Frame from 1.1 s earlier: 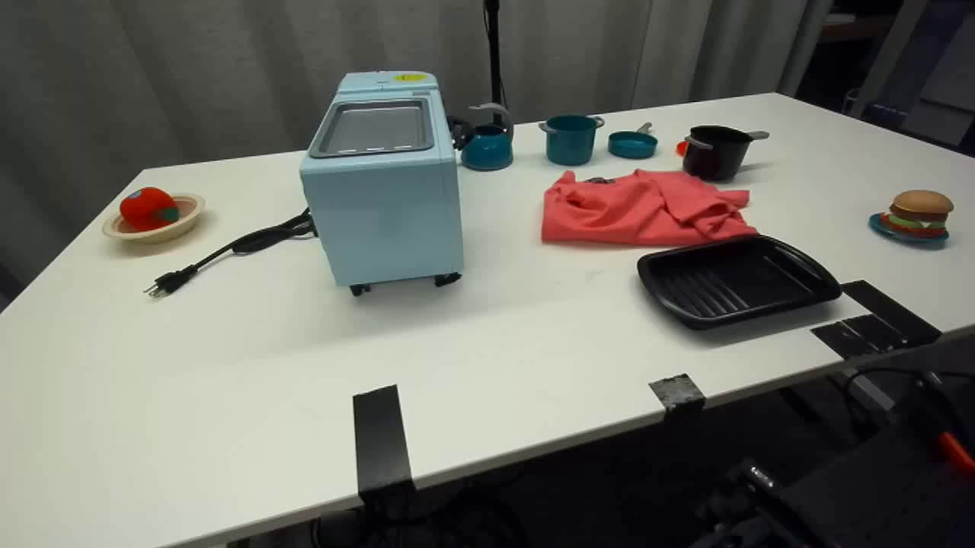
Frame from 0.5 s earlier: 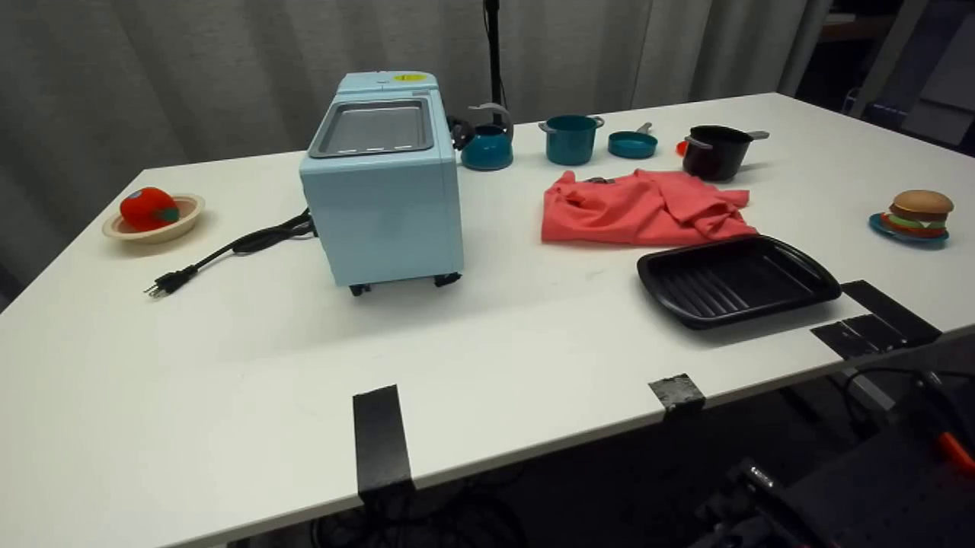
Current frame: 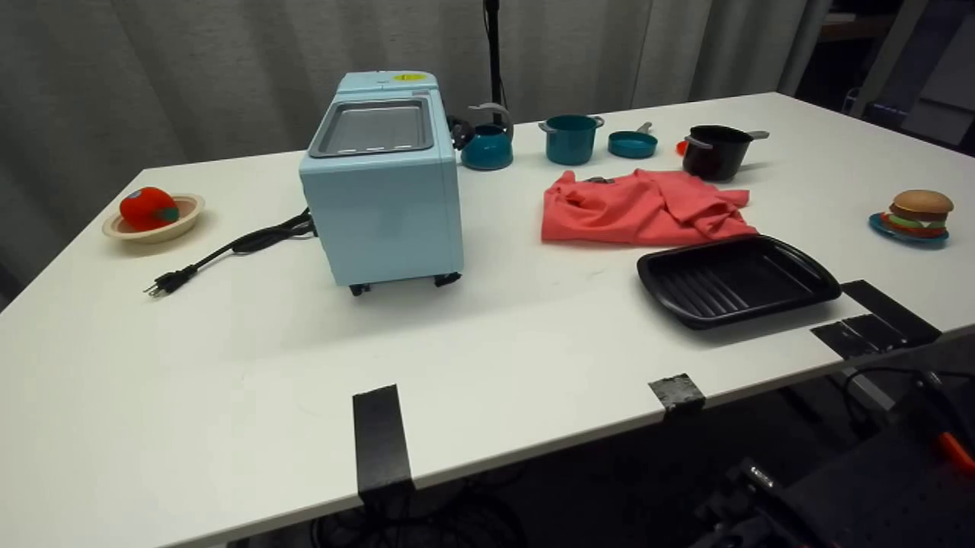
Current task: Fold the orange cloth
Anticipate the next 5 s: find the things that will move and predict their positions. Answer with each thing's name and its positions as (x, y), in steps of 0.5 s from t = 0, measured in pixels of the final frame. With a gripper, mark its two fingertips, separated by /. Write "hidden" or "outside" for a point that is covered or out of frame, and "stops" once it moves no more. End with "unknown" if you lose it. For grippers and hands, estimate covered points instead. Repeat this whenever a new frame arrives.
orange cloth: (643, 210) (643, 210) (643, 210) (643, 210) (643, 210) (643, 210) (643, 210) (643, 210) (643, 210) (641, 210) (614, 204)
gripper: outside outside/(625, 6) (628, 25)/(570, 30) (626, 34)/(568, 40) (592, 120)/(537, 129) (596, 178)/(544, 187) (595, 183)/(548, 192) (581, 199)/(536, 207) (574, 205)/(541, 211) (562, 206)/(555, 207) (546, 179)/(542, 179)

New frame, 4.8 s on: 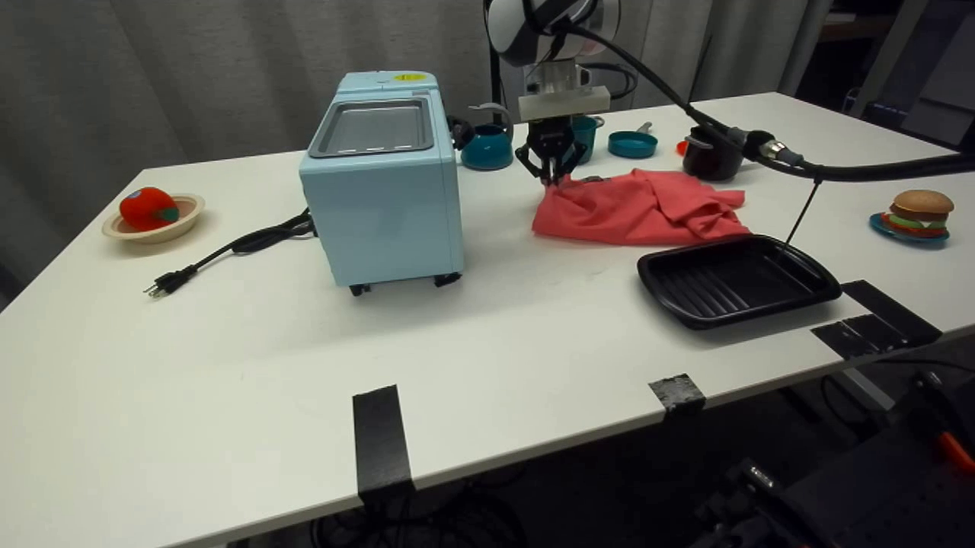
orange cloth: (638, 210) (580, 196) (558, 187) (580, 186) (602, 200) (603, 204) (594, 202) stops
gripper: (555, 197)/(552, 197) (515, 148)/(511, 148) (515, 122)/(512, 121) (591, 137)/(587, 137) (638, 177)/(634, 177) (660, 212)/(634, 214) (677, 190)/(625, 197) (678, 129)/(622, 136) (680, 82)/(622, 89) (678, 61)/(619, 67) (679, 56)/(618, 61)

